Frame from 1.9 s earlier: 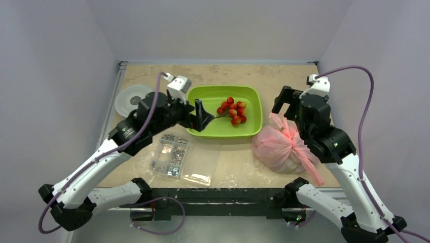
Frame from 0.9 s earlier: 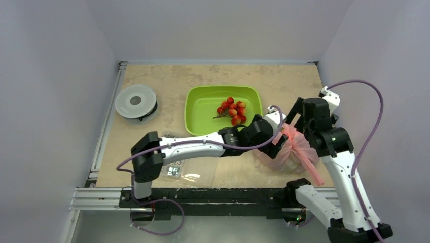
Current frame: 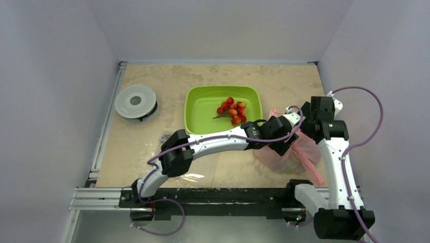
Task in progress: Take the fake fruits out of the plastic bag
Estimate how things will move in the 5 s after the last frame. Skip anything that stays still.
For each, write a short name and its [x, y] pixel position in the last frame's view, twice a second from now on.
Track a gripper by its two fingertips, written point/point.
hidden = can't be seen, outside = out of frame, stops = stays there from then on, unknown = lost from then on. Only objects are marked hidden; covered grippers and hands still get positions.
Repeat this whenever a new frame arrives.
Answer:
pink plastic bag: [284, 148] [283, 147] [281, 148] [279, 145] [278, 145] [277, 146] [277, 146] stops
robot's left gripper: [274, 137]/[286, 148] [274, 143]/[274, 143] [273, 147]/[273, 147] [261, 147]/[261, 147] [253, 143]/[267, 152] [270, 128]/[283, 139] [267, 143]/[268, 144] [258, 143]/[258, 143] [263, 145]/[263, 145] [266, 143]/[266, 143] [257, 144]/[261, 145]
robot's right gripper: [296, 123]/[313, 135] [291, 131]/[304, 141] [285, 135]/[291, 140] [302, 125]/[302, 125] [301, 120]/[301, 120] [296, 119]/[296, 119] [296, 118]/[296, 118] [300, 118]/[300, 118] [290, 117]/[306, 126] [280, 133]/[288, 140] [284, 130]/[284, 130]

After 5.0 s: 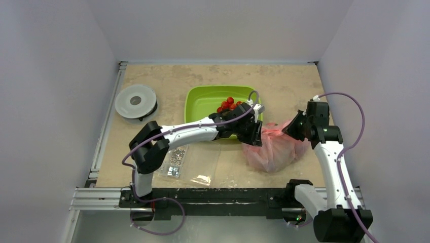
robot's left gripper: [256, 143]/[261, 145] [265, 123]/[274, 128] [266, 135]/[266, 135] [258, 132]/[258, 132] [259, 134]/[259, 134] [258, 137]/[258, 137] [257, 140]/[258, 141] [259, 120]/[272, 131] [262, 129]/[262, 129] [240, 128]/[240, 128] [253, 133]/[253, 133]
robot's right gripper: [284, 130]/[284, 130] [283, 128]/[283, 128] [283, 127]/[283, 127] [293, 120]/[293, 120] [297, 119]/[297, 119] [298, 119]/[300, 120] [284, 119]/[297, 127] [288, 124]/[288, 124] [288, 124]/[288, 124] [305, 117]/[305, 117] [298, 111]/[311, 120]

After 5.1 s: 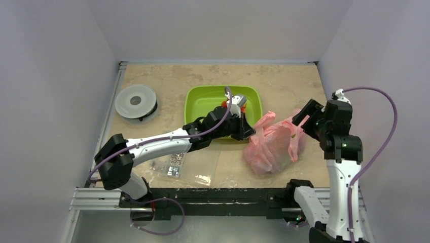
pink plastic bag: [273, 144] [274, 144] [280, 140] [282, 137] [282, 137] [285, 136] [286, 139] [283, 137] [282, 136] [281, 136] [279, 133]
robot's left gripper: [255, 132]/[255, 132] [260, 134]/[260, 134] [260, 140]/[260, 140] [258, 135]/[265, 155] [266, 111]/[279, 133] [271, 137]/[271, 137] [264, 147]/[264, 147] [265, 154]/[265, 154] [262, 157]/[262, 157] [260, 150]/[262, 168] [251, 112]/[267, 127]
robot's right gripper: [295, 118]/[309, 128] [293, 138]/[295, 139] [290, 96]/[290, 96] [288, 88]/[288, 88] [290, 92]/[290, 92] [296, 89]/[296, 89] [281, 92]/[302, 98] [282, 124]/[302, 134] [277, 124]/[288, 134] [282, 131]/[282, 131] [287, 129]/[287, 129]

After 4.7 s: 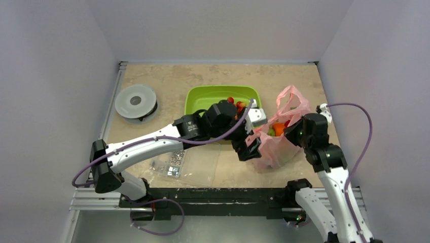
pink plastic bag: [279, 133] [278, 133] [277, 133] [278, 133] [279, 135] [277, 142] stops
fake orange: [278, 129] [279, 129] [279, 130] [280, 130] [280, 133] [280, 139] [279, 140] hidden hidden hidden hidden
bright red fake apple: [289, 125] [289, 125] [290, 126] [290, 127] [291, 133] [294, 140] [295, 141] [295, 141] [296, 141] [296, 142] hidden
dark red fake fruit: hidden hidden hidden [290, 140] [293, 146] [295, 155] [294, 155] [293, 154] [293, 153] [293, 152] hidden
yellow fake fruit: hidden hidden hidden [281, 143] [282, 146] hidden [278, 154] [280, 154] [278, 156] [275, 157] hidden
robot's left gripper: [254, 136]/[262, 156] [249, 103]/[267, 115] [257, 109]/[275, 119] [264, 121]/[264, 121] [254, 109]/[254, 109] [253, 106]/[255, 107] [266, 114]/[270, 120] [280, 149]/[281, 150] [276, 146]/[280, 154] [276, 145]/[285, 161] [274, 151]/[281, 165]
robot's right gripper: [285, 129]/[285, 129] [286, 130]/[286, 130] [290, 129]/[290, 129] [291, 143]/[291, 143] [296, 159]/[296, 159] [298, 162]/[298, 162] [297, 158]/[297, 158] [297, 156]/[297, 156] [293, 156]/[293, 156] stops

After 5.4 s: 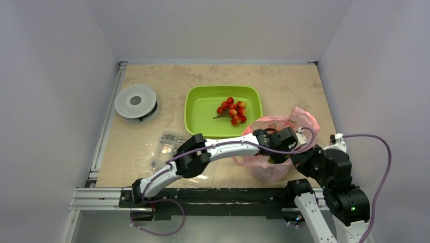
green fake fruit: hidden hidden hidden [284, 140] [282, 147] [283, 158] [285, 157] [283, 155] stops
yellow fake fruit: [274, 159] [279, 157] [279, 148] [279, 137] [279, 135] hidden hidden hidden [278, 150] stops
robot's left gripper: [276, 149]/[283, 164] [268, 152]/[275, 167] [271, 144]/[280, 158] [277, 139]/[287, 151] [277, 133]/[288, 144] [277, 138]/[289, 153] [268, 146]/[277, 157] [265, 149]/[272, 157] [272, 151]/[272, 151] [279, 136]/[279, 136] [266, 142]/[276, 154]
robot's right gripper: [292, 156]/[292, 156] [291, 156]/[291, 156] [291, 156]/[291, 156] [293, 156]/[293, 156] [297, 157]/[297, 157] [297, 157]/[297, 157] [296, 157]/[296, 157] [296, 156]/[296, 156] [296, 154]/[296, 154] [302, 147]/[302, 147] [292, 139]/[311, 147]

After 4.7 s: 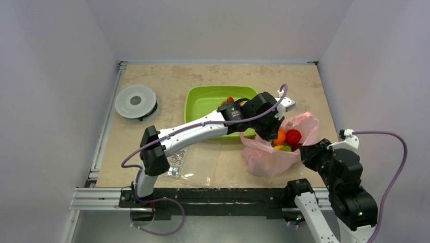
pink plastic bag: [278, 146] [276, 148] [279, 146] [280, 147] [277, 152] [274, 154] [277, 152] stops
bright red fake apple: [293, 137] [293, 138] [294, 139] hidden [290, 140] [291, 141] [292, 140] [293, 140] [292, 142] [294, 144] [297, 145]
green fake fruit: [284, 150] [284, 154] [278, 151] [269, 140] [278, 157] [281, 159] stops
yellow fake fruit: [277, 149] [276, 152] [275, 154] hidden [273, 157] [273, 158] [274, 157] [273, 158] [272, 158] [275, 157] [277, 156]
robot's left gripper: [278, 138]/[278, 138] [267, 142]/[276, 158] [261, 165]/[265, 179] [250, 172]/[255, 190] [263, 166]/[262, 189] [265, 144]/[271, 158] [279, 148]/[279, 148] [275, 151]/[279, 154] [269, 149]/[277, 155] [269, 151]/[276, 157] [274, 154]/[278, 158]
robot's right gripper: [301, 147]/[302, 147] [288, 129]/[309, 136] [290, 113]/[296, 118] [288, 107]/[305, 116] [284, 145]/[300, 151] [290, 159]/[290, 159] [294, 157]/[294, 157] stops

